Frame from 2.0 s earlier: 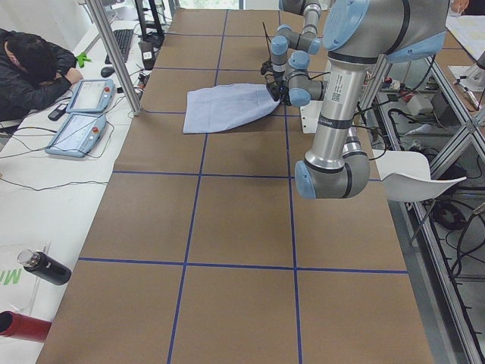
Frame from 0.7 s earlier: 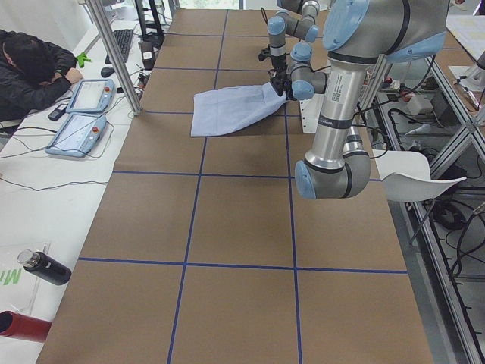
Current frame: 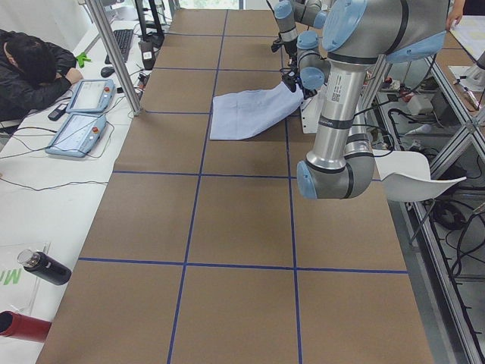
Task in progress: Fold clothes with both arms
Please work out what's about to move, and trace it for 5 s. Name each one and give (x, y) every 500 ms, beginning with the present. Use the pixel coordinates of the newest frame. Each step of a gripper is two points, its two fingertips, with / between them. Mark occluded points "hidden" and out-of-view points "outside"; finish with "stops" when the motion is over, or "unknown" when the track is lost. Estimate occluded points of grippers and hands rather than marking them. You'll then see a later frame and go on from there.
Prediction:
light blue shirt: (252, 113) (257, 114) (262, 115) (263, 116) (259, 117) (256, 119) (254, 121) stops
robot's left gripper: (305, 99)/(305, 98) (322, 98)/(321, 98) (308, 92)/(308, 92) (283, 92)/(283, 92) (261, 103)/(261, 103) (248, 113)/(248, 112) (239, 121)/(239, 121) (232, 125)/(232, 125) (232, 128)/(225, 116) (231, 130)/(222, 117) (232, 136)/(225, 123)
robot's right gripper: (300, 75)/(300, 75) (311, 68)/(311, 68) (303, 66)/(303, 66) (281, 67)/(281, 67) (256, 71)/(256, 71) (241, 80)/(241, 80) (234, 87)/(234, 87) (229, 92)/(232, 90) (223, 92)/(233, 86) (226, 86)/(235, 81) (244, 87)/(249, 82)

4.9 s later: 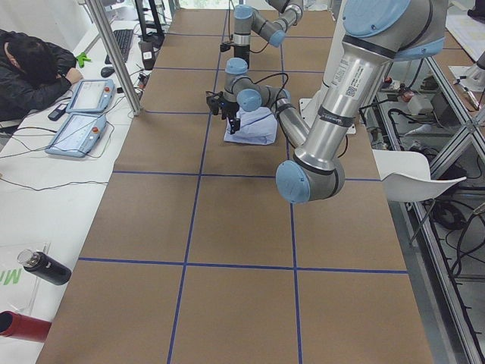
robot's left gripper: (232, 134)/(224, 121) (231, 146)/(225, 132) (230, 152)/(224, 138) (229, 153)/(223, 138) (229, 154)/(223, 140) (228, 154)/(222, 140) (228, 154)/(222, 140) (228, 153)/(221, 139) (226, 151)/(219, 137) (224, 147)/(218, 133) (223, 146)/(217, 132)
robot's right gripper: (238, 84)/(244, 80) (257, 96)/(256, 90) (270, 106)/(263, 99) (272, 108)/(265, 102) (274, 110)/(267, 104) (273, 112)/(267, 107) (270, 110)/(270, 110) (259, 105)/(259, 105) (241, 101)/(241, 101) (225, 99)/(225, 99) (221, 100)/(221, 100)

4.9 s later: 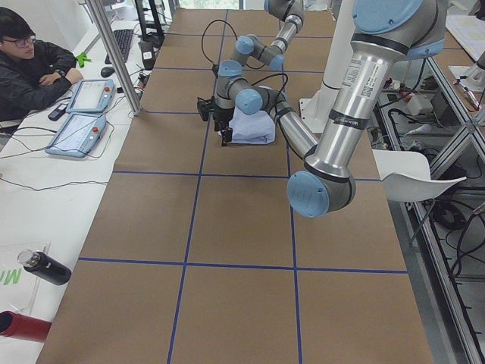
robot's left gripper: (224, 146)/(217, 132) (223, 146)/(217, 132) (223, 146)/(216, 132) (218, 140)/(214, 125) (206, 144)/(207, 129) (186, 176)/(194, 159) (171, 229)/(185, 207) (169, 258)/(183, 234) (178, 286)/(190, 258) (186, 275)/(194, 247) (191, 272)/(197, 244)
robot's right gripper: (221, 100)/(221, 100) (219, 99)/(219, 99) (216, 97)/(215, 95) (209, 81)/(206, 73) (209, 48)/(206, 40) (216, 26)/(214, 18) (225, 16)/(222, 8) (230, 10)/(228, 3) (234, 8)/(233, 1) (236, 8)/(237, 3) (241, 9)/(241, 4)

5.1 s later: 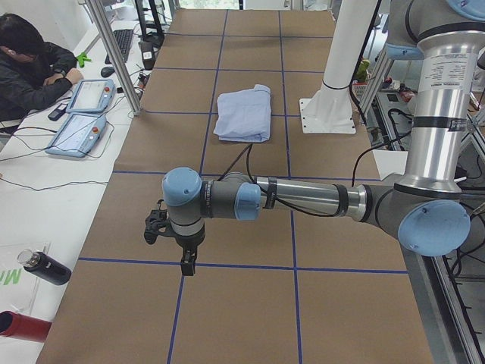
robot's left gripper: (191, 272)/(197, 244) (191, 271)/(197, 244) (191, 271)/(196, 244) (191, 272)/(197, 244) (191, 272)/(197, 244) (192, 272)/(197, 244) (192, 272)/(197, 244) (200, 266)/(203, 238) (216, 271)/(218, 244) (221, 276)/(223, 249) (216, 269)/(220, 242)

